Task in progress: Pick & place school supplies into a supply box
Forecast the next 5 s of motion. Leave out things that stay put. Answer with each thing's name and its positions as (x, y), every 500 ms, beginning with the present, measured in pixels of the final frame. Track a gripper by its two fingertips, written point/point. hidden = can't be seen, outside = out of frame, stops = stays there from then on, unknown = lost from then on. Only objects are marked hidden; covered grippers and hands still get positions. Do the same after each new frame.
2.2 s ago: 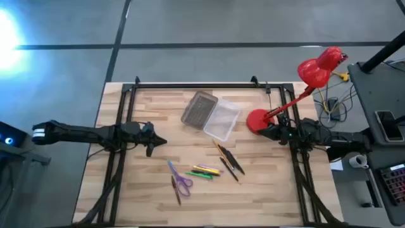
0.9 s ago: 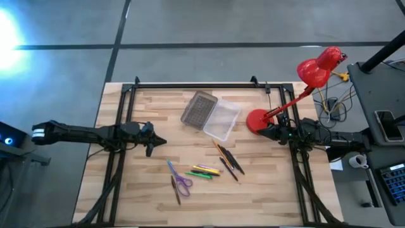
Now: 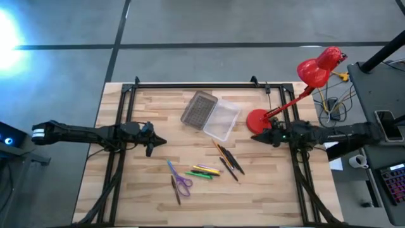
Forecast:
robot's right gripper: (250, 139)/(250, 139) (249, 159)/(249, 159) (242, 165)/(242, 165) (244, 168)/(244, 168) (245, 166)/(245, 166) (241, 165)/(245, 162) (239, 161)/(243, 159) (238, 162)/(241, 159) (233, 163)/(237, 160) (229, 164)/(232, 162) (231, 162)/(233, 160)

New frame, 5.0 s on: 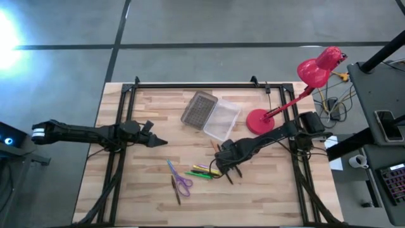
black pen: (234, 163) (234, 163) (234, 163) (235, 163) (235, 162) (231, 143) (227, 128) (223, 124) (221, 122) (220, 121) (216, 120)
robot's right gripper: (231, 162)/(233, 160) (235, 161)/(238, 159) (233, 164)/(237, 161) (235, 163)/(239, 161) (235, 163)/(235, 162) (227, 146)/(227, 146) (228, 114)/(229, 114) (218, 119)/(221, 121) (219, 119)/(223, 121) (218, 121)/(218, 121) (221, 127)/(221, 127)

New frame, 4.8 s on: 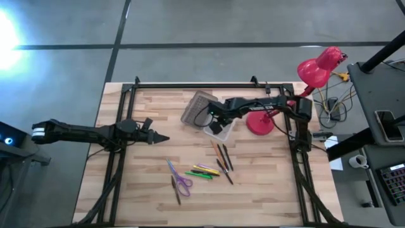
clear supply box with gray lid: (211, 116) (207, 114) (204, 114) (202, 112) (199, 109) stops
black pen: (218, 121) (212, 120) (208, 120) (207, 119) (203, 116) (203, 116) stops
robot's left gripper: (170, 139)/(170, 139) (170, 139)/(170, 139) (170, 139)/(170, 139) (170, 139)/(170, 139) (170, 138)/(170, 138) (170, 138)/(170, 138) (170, 138)/(170, 138) (170, 138)/(170, 138) (165, 142)/(165, 142) (172, 164)/(171, 168) (189, 177)/(187, 181)
robot's right gripper: (222, 122)/(222, 122) (216, 126)/(216, 126) (209, 117)/(209, 117) (213, 124)/(213, 124) (206, 116)/(206, 116) (205, 115)/(205, 115) (204, 115)/(204, 115) (199, 111)/(199, 111) (208, 117)/(208, 117) (214, 133)/(215, 126) (230, 139)/(232, 131)

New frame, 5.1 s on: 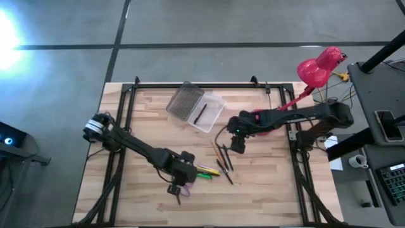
purple scissors: (180, 179) (180, 179) (180, 179) (179, 179) (177, 172) (176, 165) (187, 140) (201, 110) (207, 106) (205, 109) (204, 112)
robot's left gripper: (189, 178)/(188, 182) (187, 187)/(185, 191) (190, 181)/(186, 187) (187, 182)/(183, 187) (185, 185)/(184, 186) (185, 173)/(184, 175) (197, 132)/(198, 134) (203, 96)/(205, 96) (215, 98)/(216, 99) (210, 103)/(211, 104) (210, 110)/(211, 111)
robot's right gripper: (232, 139)/(234, 131) (234, 141)/(237, 134) (232, 140)/(235, 134) (232, 140)/(235, 134) (232, 140)/(235, 134) (237, 131)/(241, 125) (241, 123)/(246, 118) (241, 118)/(248, 115) stops

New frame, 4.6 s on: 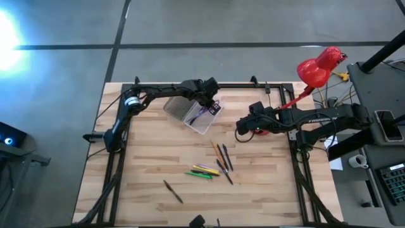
black pen: (228, 157) (228, 157) (228, 157) (228, 157) (228, 157) (228, 157) (228, 157) (229, 157) (226, 153) (214, 131) (206, 115)
robot's left gripper: (210, 104)/(211, 105) (210, 110)/(211, 112) (209, 108)/(212, 110) (206, 106)/(208, 110) (189, 120)/(191, 121) (177, 123)/(178, 124) (175, 131)/(174, 132) stops
robot's right gripper: (241, 119)/(248, 116) (242, 118)/(249, 115) (242, 118)/(249, 115) (236, 131)/(242, 128) (225, 145)/(230, 140) (224, 158)/(230, 154) (225, 157)/(229, 156) (226, 157)/(230, 156) (228, 154)/(228, 154) (212, 129)/(213, 129) (203, 115)/(204, 116)

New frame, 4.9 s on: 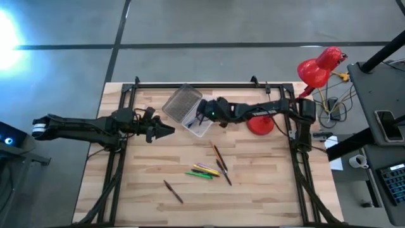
black pen: (206, 113) (207, 119) (208, 125) stops
dark brown pen: (173, 191) (173, 191) (173, 191) (173, 191) (173, 191) (174, 191) (179, 171) (189, 139) (197, 119) (198, 119) (202, 121)
robot's left gripper: (175, 130)/(175, 131) (175, 129)/(175, 131) (171, 146)/(172, 148) (162, 173)/(161, 177) (171, 183)/(168, 189) (172, 184)/(169, 188) (169, 184)/(169, 185) (189, 137)/(189, 137) (196, 121)/(196, 121) (197, 119)/(198, 119) (195, 115)/(198, 117)
robot's right gripper: (203, 115)/(204, 115) (201, 114)/(206, 117) (205, 126)/(210, 121) (218, 147)/(220, 139) (227, 148)/(228, 140) (235, 148)/(236, 140) (235, 146)/(239, 139) (239, 135)/(246, 131) stops

